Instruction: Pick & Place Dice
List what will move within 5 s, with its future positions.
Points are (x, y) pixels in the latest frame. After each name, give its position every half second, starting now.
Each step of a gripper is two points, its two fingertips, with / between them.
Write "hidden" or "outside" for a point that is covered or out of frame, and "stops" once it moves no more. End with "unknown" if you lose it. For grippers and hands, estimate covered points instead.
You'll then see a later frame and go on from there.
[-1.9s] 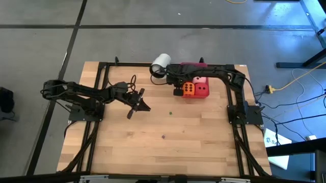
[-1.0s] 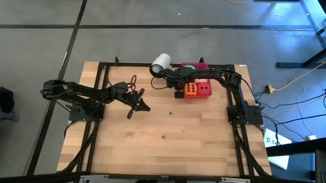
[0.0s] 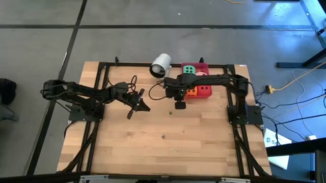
robot's left gripper: (150, 110)/(150, 110) (151, 107)/(151, 108) (160, 99)/(159, 104) (175, 96)/(174, 102) (178, 93)/(178, 99) (177, 94)/(178, 100) (178, 99)/(177, 105) (161, 95)/(160, 102) (155, 97)/(154, 104) (152, 99)/(150, 106) (146, 96)/(144, 103)
robot's right gripper: (176, 99)/(176, 99) (171, 89)/(172, 89) (177, 97)/(177, 97) (178, 106)/(179, 100) (185, 105)/(188, 96) (186, 105)/(188, 96) (186, 105)/(188, 97) (186, 105)/(188, 96) (180, 102)/(180, 95) (179, 96)/(179, 95) (179, 95)/(179, 95)

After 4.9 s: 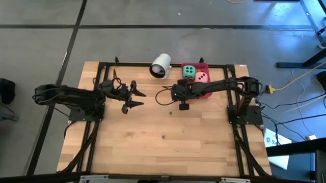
large orange die: hidden hidden (192, 89) (192, 89) (192, 89) hidden hidden (192, 89) (192, 89) (183, 88) (183, 88)
large red die: (204, 89) (205, 89) (205, 89) (205, 89) (205, 89) hidden hidden (205, 89) (205, 89) (197, 89) (197, 89)
robot's right gripper: (179, 95)/(179, 95) (178, 99)/(178, 99) (177, 97)/(177, 97) (174, 96)/(174, 96) (171, 108)/(171, 108) (174, 97)/(174, 96) (198, 84)/(198, 84) (212, 85)/(212, 85) (216, 90)/(216, 90) (206, 88)/(206, 88) (193, 84)/(193, 84)

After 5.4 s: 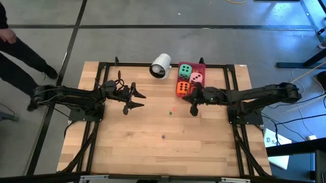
robot's right gripper: (182, 98)/(182, 98) (178, 109)/(178, 107) (175, 113)/(177, 106) (173, 115)/(174, 108) (174, 112)/(175, 105) (174, 112)/(175, 106) (172, 113)/(173, 107) (173, 113)/(174, 107) stops

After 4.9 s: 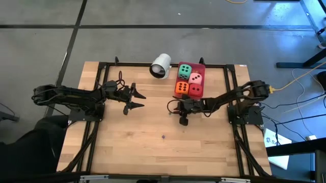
tiny salmon-orange die: (174, 108) (181, 98) (188, 88) (193, 89) (195, 85) (196, 79) (201, 72) (202, 67) hidden hidden hidden
robot's right gripper: (174, 112)/(174, 110) (176, 99)/(176, 97) (188, 90)/(188, 88) (193, 90)/(194, 88) (194, 85)/(195, 83) (195, 80)/(196, 78) (201, 72)/(202, 71) (202, 67)/(203, 65) (196, 64)/(197, 63) (196, 66)/(197, 65) (195, 69)/(196, 68)

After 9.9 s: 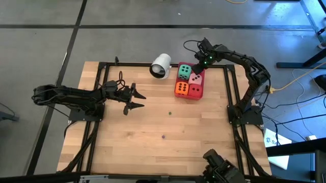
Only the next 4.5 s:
robot's left gripper: (146, 99)/(144, 105) (146, 99)/(144, 105) (146, 99)/(144, 105) (146, 99)/(144, 105) (146, 99)/(144, 106) (150, 100)/(149, 107) (162, 99)/(161, 104) (165, 98)/(164, 102) stops
robot's right gripper: (196, 71)/(197, 70) (194, 73)/(200, 68) (191, 74)/(197, 69) (183, 72)/(185, 69) (180, 72)/(181, 65) (176, 95)/(178, 86) (168, 103)/(169, 93) (166, 104)/(168, 95) (164, 104)/(165, 94) (166, 102)/(168, 93)

